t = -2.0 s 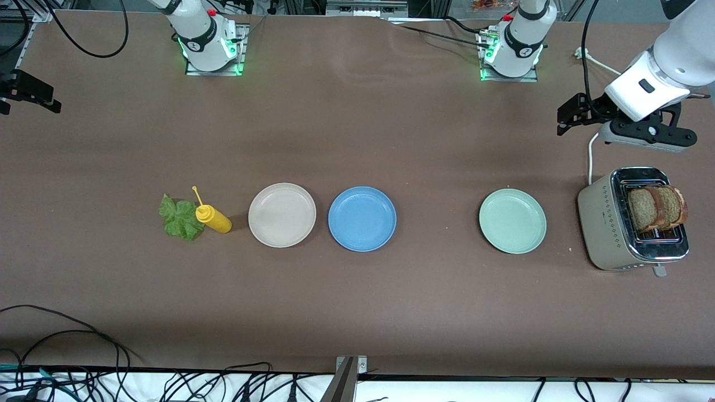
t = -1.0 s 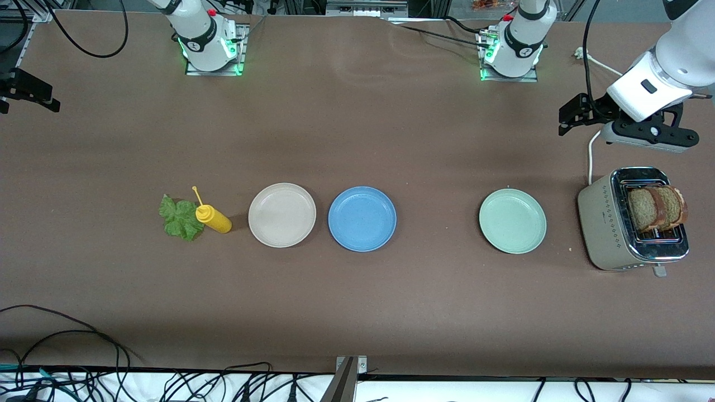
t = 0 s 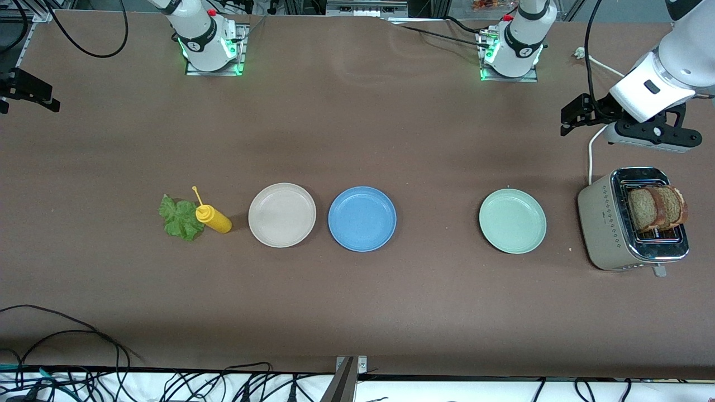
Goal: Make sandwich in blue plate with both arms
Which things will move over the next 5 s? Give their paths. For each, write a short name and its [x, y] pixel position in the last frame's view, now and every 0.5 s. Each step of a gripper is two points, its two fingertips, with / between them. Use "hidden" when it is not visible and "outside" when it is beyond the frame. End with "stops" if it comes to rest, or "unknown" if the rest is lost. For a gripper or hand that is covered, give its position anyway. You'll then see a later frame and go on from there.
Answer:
robot's left gripper: [564, 131]/[607, 139] [565, 132]/[609, 139] [566, 134]/[610, 141] [566, 133]/[610, 140] [566, 131]/[610, 139] [567, 131]/[611, 139] [568, 131]/[611, 139] [568, 131]/[612, 139] [574, 133]/[618, 140] [585, 135]/[630, 140] [594, 135]/[640, 140]

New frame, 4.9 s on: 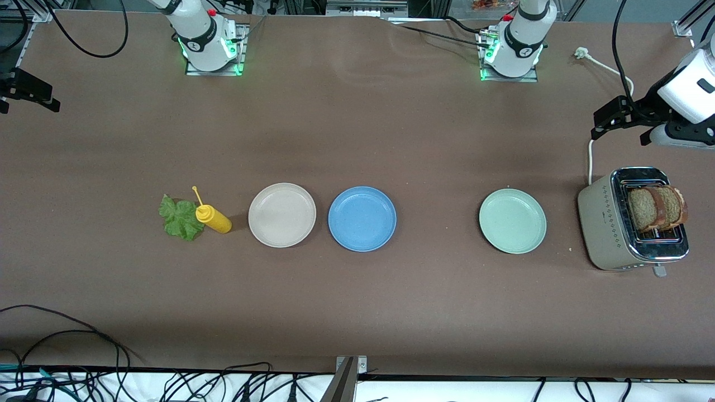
robot's left gripper: [594, 135]/[639, 140] [595, 136]/[640, 142] [610, 148]/[653, 150] [637, 165]/[679, 164] [653, 178]/[695, 177] [669, 182]/[710, 182] [704, 194]/outside [691, 210]/outside [655, 212]/[689, 211] [632, 211]/[654, 210] [640, 207]/[644, 206]

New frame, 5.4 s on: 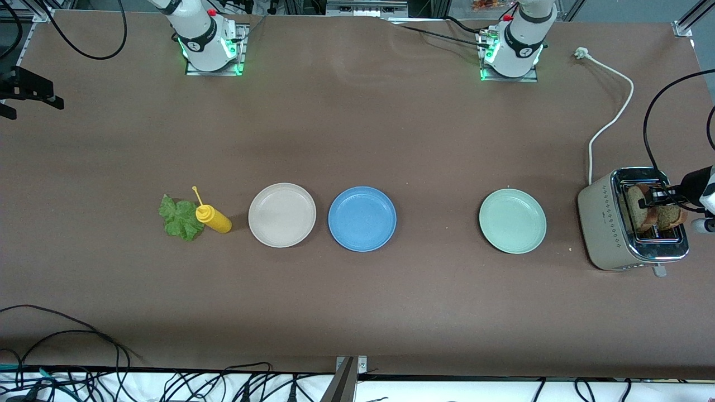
slice of brown bread: [641, 209] [613, 200] [546, 195] [462, 189] [412, 198] [362, 206] [361, 205] [368, 213] stops
robot's left gripper: [641, 204]/[645, 204] [627, 189]/[631, 190] [558, 181]/[562, 183] [464, 185]/[467, 187] [384, 199]/[386, 201] [369, 202]/[371, 203] [368, 201]/[370, 202] [387, 216]/[398, 224] [431, 230]/[451, 247] [507, 224]/[532, 244] [552, 200]/[585, 221]
robot's right gripper: [16, 114]/[60, 105] [16, 114]/[60, 106] [13, 115]/[58, 106] [14, 116]/[59, 108] [18, 118]/[62, 110] [24, 122]/[67, 114] [35, 132]/[77, 123] [50, 136]/[92, 126] [58, 140]/[100, 130] stops

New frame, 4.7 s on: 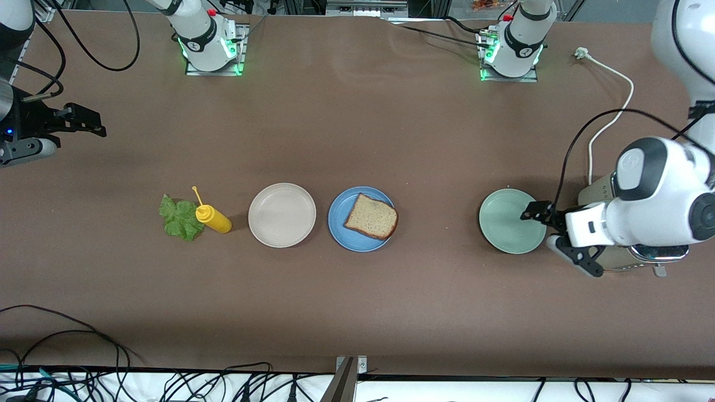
green lettuce leaf: [181, 218] [181, 218] [181, 218] [181, 218] [181, 218] [181, 218] [182, 217] [183, 214] [184, 212] [180, 207] [175, 200]
robot's left gripper: [523, 216]/[548, 236] [572, 196]/[610, 215] [610, 174]/[659, 188] [584, 149]/[629, 161] [576, 144]/[620, 156] [576, 143]/[619, 155] [578, 143]/[622, 154] [585, 146]/[629, 156] stops
robot's right gripper: [60, 142]/[102, 133] [65, 146]/[106, 137] [69, 158]/[107, 150] [77, 194]/[113, 186] [131, 234]/[162, 226] [160, 240]/[189, 234] [171, 230]/[198, 225] [171, 227]/[198, 219] [174, 225]/[199, 217] [182, 223]/[191, 220] [169, 216]/[172, 215]

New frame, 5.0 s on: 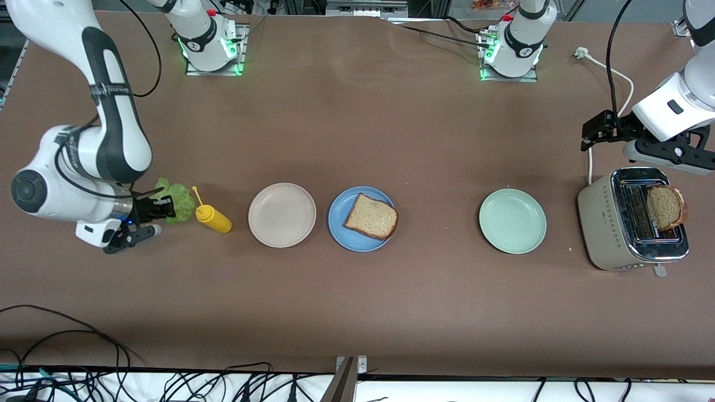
green lettuce leaf: [174, 200] [200, 186] [226, 172] [294, 179] [354, 198] [372, 210] stops
robot's right gripper: [168, 215]/[171, 214] [168, 198]/[171, 196] [208, 185]/[211, 184] [293, 193]/[297, 193] [353, 214]/[356, 215] [361, 222]/[364, 223] [355, 222]/[368, 226] [317, 223]/[348, 226] [260, 233]/[292, 223] [216, 206]/[244, 184] [162, 212]/[178, 181]

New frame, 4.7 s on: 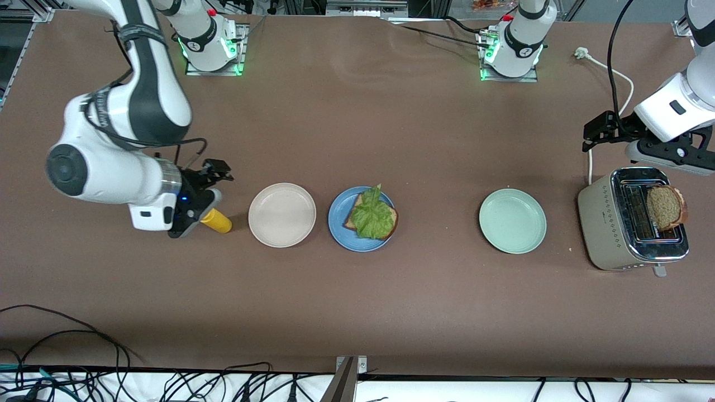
yellow mustard bottle: [213, 218] [213, 218] [213, 218] [213, 218] [213, 218] [214, 221] [221, 230] [243, 236] [282, 227] [301, 209] [312, 204]
robot's left gripper: [586, 147]/[630, 158] [586, 147]/[630, 158] [586, 148]/[630, 158] [586, 148]/[630, 158] [587, 148]/[631, 158] [587, 148]/[632, 158] [606, 160]/[648, 166] [626, 169]/[670, 174] [618, 169]/[662, 176] stops
robot's right gripper: [203, 204]/[228, 179] [152, 216]/[163, 182] [162, 230]/[164, 197] [188, 234]/[188, 204] [208, 240]/[208, 211] [223, 244]/[223, 215] [229, 243]/[229, 230] [248, 243]/[249, 233] [276, 223]/[278, 218] [286, 208]/[288, 202] [298, 207]/[299, 202]

